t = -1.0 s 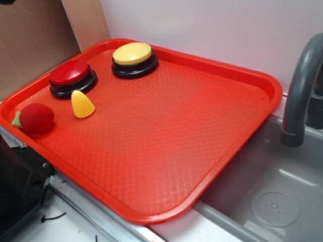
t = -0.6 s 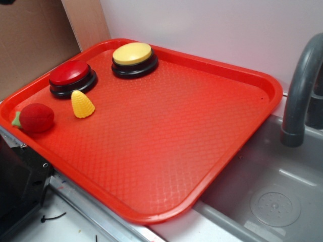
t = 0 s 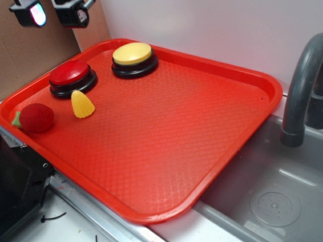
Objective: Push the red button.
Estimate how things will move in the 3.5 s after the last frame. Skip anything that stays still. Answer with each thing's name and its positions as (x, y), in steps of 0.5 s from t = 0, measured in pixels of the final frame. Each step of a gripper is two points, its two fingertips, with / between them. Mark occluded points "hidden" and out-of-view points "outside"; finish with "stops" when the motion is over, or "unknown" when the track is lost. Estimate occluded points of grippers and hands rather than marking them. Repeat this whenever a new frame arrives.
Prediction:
robot's right gripper: (39, 26)/(74, 26) (44, 64)/(77, 61) (56, 74)/(87, 73) (54, 67)/(87, 68) (40, 48)/(74, 47) (35, 36)/(70, 35) (25, 24)/(62, 22) (18, 20)/(56, 17)

